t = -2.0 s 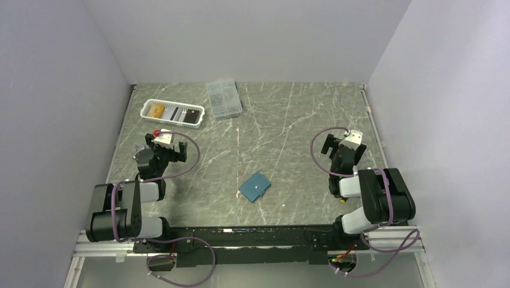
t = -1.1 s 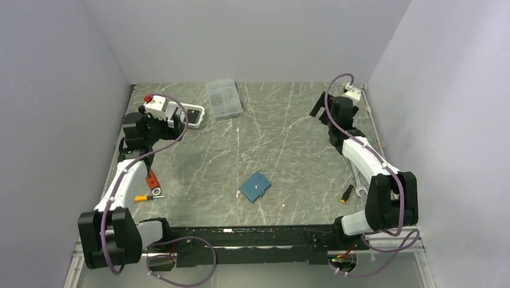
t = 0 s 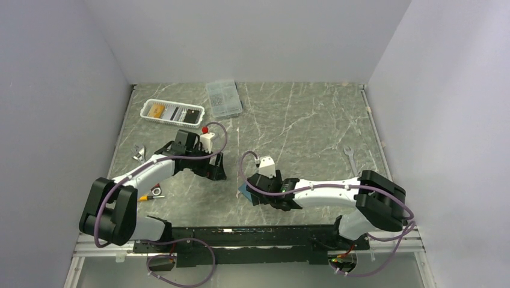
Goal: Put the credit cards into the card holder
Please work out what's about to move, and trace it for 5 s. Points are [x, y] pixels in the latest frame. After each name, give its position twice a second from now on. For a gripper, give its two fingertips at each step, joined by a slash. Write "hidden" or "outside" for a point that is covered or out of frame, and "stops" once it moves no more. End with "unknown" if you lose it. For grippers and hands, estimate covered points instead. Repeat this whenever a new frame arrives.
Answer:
blue card holder: [255, 186] [255, 186] [255, 186] [255, 186] [255, 185] [254, 176] [248, 154] [244, 155] [243, 154] [239, 153] [238, 151]
robot's left gripper: [211, 171]/[226, 177] [221, 173]/[236, 179] [235, 176]/[248, 183] [246, 178]/[254, 183] [248, 185]/[250, 187] [246, 171]/[246, 171] [241, 154]/[241, 154] [239, 156]/[239, 156] [239, 155]/[239, 155] [237, 157]/[237, 157] [236, 152]/[236, 152]
robot's right gripper: [255, 194]/[272, 189] [257, 190]/[267, 188] [261, 189]/[265, 188] [261, 189]/[265, 189] [261, 189]/[266, 189] [260, 176]/[278, 175] [253, 143]/[267, 141] [244, 156]/[259, 152] [246, 155]/[258, 153] [243, 157]/[251, 155] [245, 150]/[245, 150]

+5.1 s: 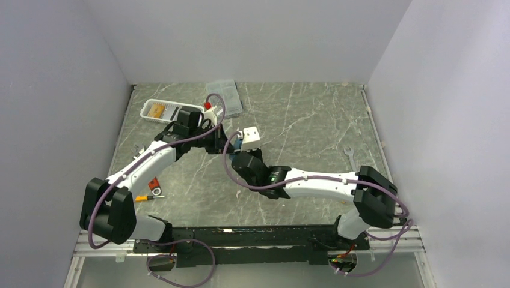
robot's right gripper: [247, 149]/[247, 149] [257, 148]/[260, 147] [245, 159]/[261, 153] [245, 156]/[253, 152] [245, 152]/[245, 152] [248, 143]/[249, 143] [262, 134]/[262, 134] [245, 142]/[267, 137] [239, 156]/[257, 146] [238, 160]/[254, 150] [239, 159]/[252, 150]

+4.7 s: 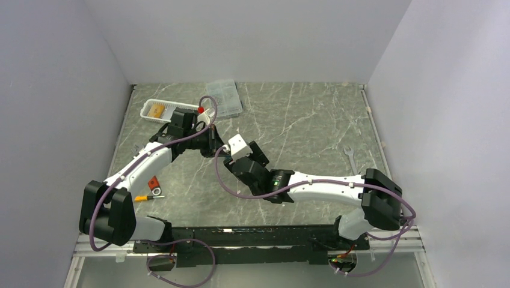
blue card holder: hidden [237, 149] [237, 146] [238, 142] [238, 142] [239, 152] [245, 178] [246, 186] stops
robot's left gripper: [232, 154]/[232, 154] [232, 154]/[232, 154] [233, 152]/[233, 152] [233, 147]/[233, 147] [234, 146]/[234, 146] [233, 151]/[233, 151] [239, 184]/[239, 184] [224, 151]/[235, 150] [177, 109]/[190, 110] [130, 101]/[146, 99] [134, 103]/[148, 101]
robot's right gripper: [238, 161]/[253, 151] [239, 158]/[251, 149] [244, 151]/[249, 148] [247, 143]/[247, 143] [251, 140]/[251, 140] [253, 141]/[263, 140] [281, 166]/[292, 167] [286, 163]/[299, 165] [274, 153]/[287, 153] [258, 146]/[270, 146] [258, 145]/[269, 145]

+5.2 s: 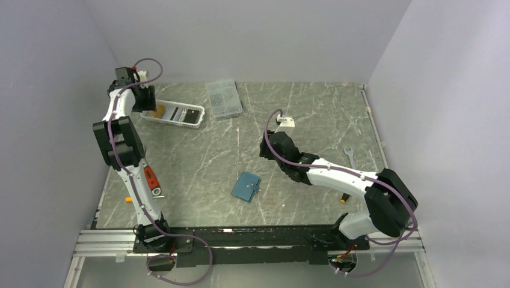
white plastic basket: [172, 113] [172, 113] [172, 113] [172, 113] [172, 113] [172, 113] [172, 113] [172, 114] [184, 126] [209, 137] [231, 142]
orange credit card: [157, 111] [157, 111] [157, 111] hidden [157, 111] [157, 111] [157, 111] [157, 111] [169, 121] [187, 129] hidden
robot's left gripper: [143, 111]/[156, 110] [150, 114]/[165, 113] [157, 119]/[171, 113] [188, 107]/[201, 106] [194, 114]/[206, 116] [197, 116]/[205, 119] [199, 118]/[204, 119] [199, 124]/[202, 126] [207, 138]/[209, 139] [236, 152]/[238, 153] [262, 156]/[272, 158]
robot's right gripper: [261, 144]/[272, 145] [259, 146]/[270, 146] [261, 147]/[270, 147] [263, 147]/[272, 147] [265, 147]/[273, 147] [268, 147]/[275, 148] [269, 147]/[276, 147] [270, 145]/[277, 146] [272, 145]/[278, 146] [281, 151]/[287, 151] [291, 154]/[298, 155]

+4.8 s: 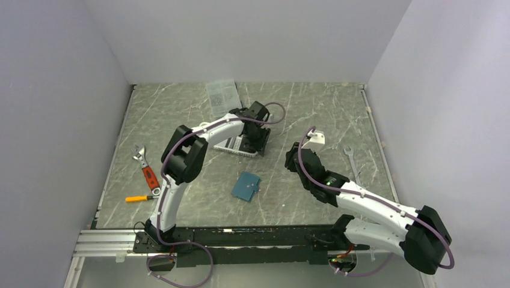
white plastic basket: [229, 142] [235, 142] [236, 142] [236, 142] [236, 142] [237, 142] [242, 149] [247, 153] [251, 156] stops
orange credit card: hidden [218, 138] [218, 138] [218, 138] [218, 138] [219, 138] [223, 147] [228, 153] [232, 155] stops
robot's left gripper: [257, 154]/[263, 156] [265, 146]/[280, 147] [222, 109]/[236, 109] [198, 134]/[212, 135] [200, 137]/[213, 138] [203, 141]/[212, 142] [210, 156]/[218, 157] [214, 159]/[225, 161] [208, 148]/[222, 153] [181, 135]/[198, 140] [192, 148]/[208, 161]
robot's right gripper: [288, 153]/[295, 154] [292, 155]/[299, 156] [273, 147]/[283, 148] [262, 146]/[272, 147] [265, 150]/[272, 151] [266, 151]/[270, 151] [274, 152]/[277, 152] [283, 159]/[286, 160] [282, 160]/[295, 163] [261, 166]/[281, 166] [252, 190]/[270, 185]

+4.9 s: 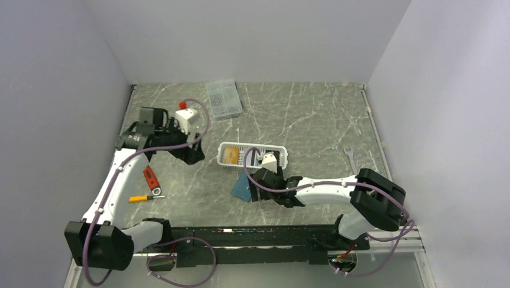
robot's left gripper: [188, 145]/[204, 157] [199, 156]/[213, 171] [201, 155]/[215, 170] [200, 147]/[215, 155] [196, 145]/[211, 152] [194, 144]/[209, 151] [195, 145]/[209, 151] [195, 146]/[210, 152] [196, 146]/[210, 153] [196, 146]/[210, 153] [200, 148]/[212, 151]
robot's right gripper: [253, 191]/[271, 186] [243, 184]/[260, 180] [248, 182]/[262, 179] [235, 142]/[248, 142] [229, 153]/[241, 152] [228, 155]/[240, 155] [228, 154]/[240, 154] [230, 153]/[241, 154] [234, 152]/[235, 152] [232, 154]/[232, 154] [228, 152]/[238, 153]

